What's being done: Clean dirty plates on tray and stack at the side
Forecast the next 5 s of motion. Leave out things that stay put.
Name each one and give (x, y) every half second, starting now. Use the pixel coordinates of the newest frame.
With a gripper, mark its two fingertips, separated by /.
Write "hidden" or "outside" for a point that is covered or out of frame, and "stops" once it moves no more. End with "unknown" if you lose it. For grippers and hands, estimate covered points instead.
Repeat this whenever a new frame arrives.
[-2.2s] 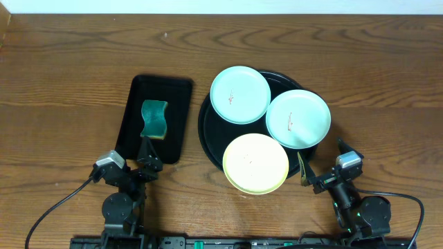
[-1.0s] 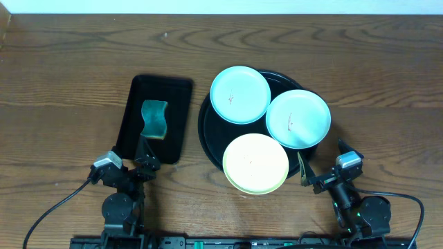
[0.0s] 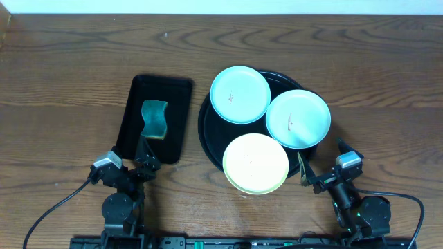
robot's left gripper: (116, 147)/(141, 137) (116, 147)/(141, 137) (119, 146)/(145, 138) (132, 135)/(162, 133) (131, 123)/(163, 124) (136, 109)/(167, 110) (106, 110)/(138, 103) (102, 111)/(133, 103) stops
robot's right gripper: (299, 152)/(334, 139) (299, 152)/(334, 139) (299, 152)/(333, 139) (300, 150)/(334, 137) (294, 128)/(328, 120) (277, 90)/(302, 85) (258, 95)/(274, 96) (246, 94)/(261, 93) (242, 96)/(256, 90) (265, 81)/(274, 81) (266, 89)/(272, 90)

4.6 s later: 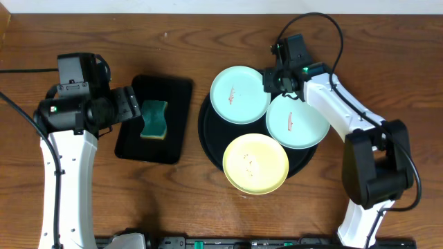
light teal plate: (240, 95) (240, 95) (232, 98) (226, 102) (227, 109) (225, 109) stops
robot's left gripper: (102, 111)/(133, 102) (102, 110)/(133, 102) (109, 113)/(138, 105) (109, 113)/(138, 105) (109, 113)/(138, 105) (117, 118)/(144, 113) (128, 109)/(149, 109) (143, 117)/(159, 119) (147, 119)/(163, 122) (156, 121)/(158, 121) (153, 105)/(155, 105)
robot's right gripper: (266, 81)/(274, 81) (266, 90)/(272, 90) (259, 94)/(259, 94) (255, 103)/(255, 103) (257, 107)/(257, 107) (254, 106)/(254, 106) stops

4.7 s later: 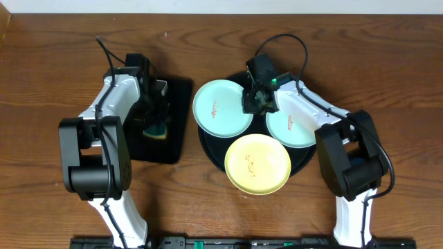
green and yellow sponge: (155, 120) (152, 109) (150, 98) (187, 98) (207, 106) (211, 106) (210, 102) (213, 102) (215, 112) (222, 109) (219, 100)
robot's left gripper: (157, 121)/(159, 121) (148, 96)/(150, 96) (149, 98)/(151, 98) (188, 97)/(190, 97) (207, 106)/(209, 106) (216, 100)/(217, 100) (211, 89)/(212, 90) (213, 104)/(215, 105) (211, 115)/(213, 115) (222, 108)/(224, 109) (205, 105)/(207, 106)

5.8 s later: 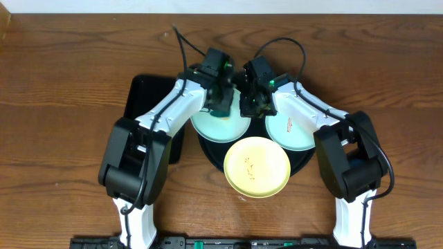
green and yellow sponge: (223, 101) (211, 91) (199, 82) (178, 76) (150, 73) stops
light teal plate: (221, 113) (220, 113) (219, 113) (225, 105) (236, 92) (251, 76) (252, 79) (269, 85) (309, 97) (360, 114) (375, 120)
robot's left gripper: (217, 99)/(219, 99) (204, 113)/(206, 113) (209, 98)/(211, 98) (167, 70)/(170, 70) (144, 73)/(146, 73) stops
robot's right gripper: (249, 111)/(249, 111) (247, 111)/(247, 111) (248, 112)/(248, 112) (248, 113)/(248, 113) (263, 84)/(263, 84) (268, 76)/(268, 76) (267, 80)/(267, 80) (281, 79)/(281, 79) (351, 92)/(351, 92) (390, 131)/(390, 131) (405, 136)/(405, 136)

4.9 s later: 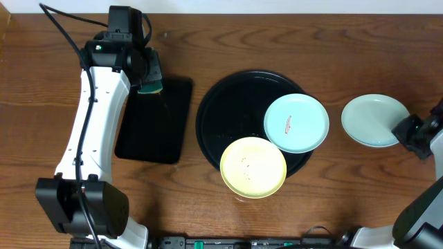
green and yellow sponge: (150, 73) (150, 73) (150, 73) (150, 73) (150, 73) (150, 73) (150, 73) (150, 73) (156, 78) (165, 83) (197, 102)
yellow plate: (253, 167) (253, 167) (253, 167) (253, 167) (253, 167) (252, 167) (245, 161) (237, 148) (233, 133) (229, 123) (229, 123)
robot's left gripper: (144, 73)/(146, 72) (144, 73)/(146, 72) (144, 73)/(146, 72) (144, 73)/(146, 72) (144, 73)/(146, 72) (144, 73)/(146, 72) (144, 73)/(146, 72) (144, 73)/(146, 72) (144, 73)/(146, 73) (165, 83)/(167, 82) (197, 102)/(199, 102)
robot's right gripper: (404, 137)/(404, 137) (392, 138)/(400, 147) (367, 108)/(380, 117) (277, 142)/(289, 142) (274, 166)/(284, 163) (277, 169)/(286, 167) (279, 171)/(279, 171) (266, 141)/(266, 141) (264, 118)/(264, 118) (259, 124)/(259, 124) (259, 124)/(259, 124)

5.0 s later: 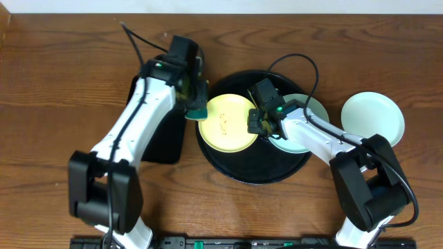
green and yellow sponge: (197, 102) (209, 111) (222, 120) (225, 124) (225, 126) (226, 129) (231, 122) (217, 124) (233, 123) (232, 118) (225, 113)
light teal plate: (296, 123) (297, 123) (297, 122) (297, 122) (297, 122) (297, 121) (297, 120) (297, 119) (296, 117) (296, 115) (295, 113)
robot's left gripper: (197, 102)/(199, 102) (217, 112)/(219, 112) (220, 122)/(221, 122) (227, 111)/(228, 112) (211, 123)/(213, 123) (227, 126)/(228, 127) (231, 125)/(233, 126) (210, 123)/(212, 124) (236, 125)/(237, 126) (211, 108)/(213, 108) (224, 128)/(226, 128)

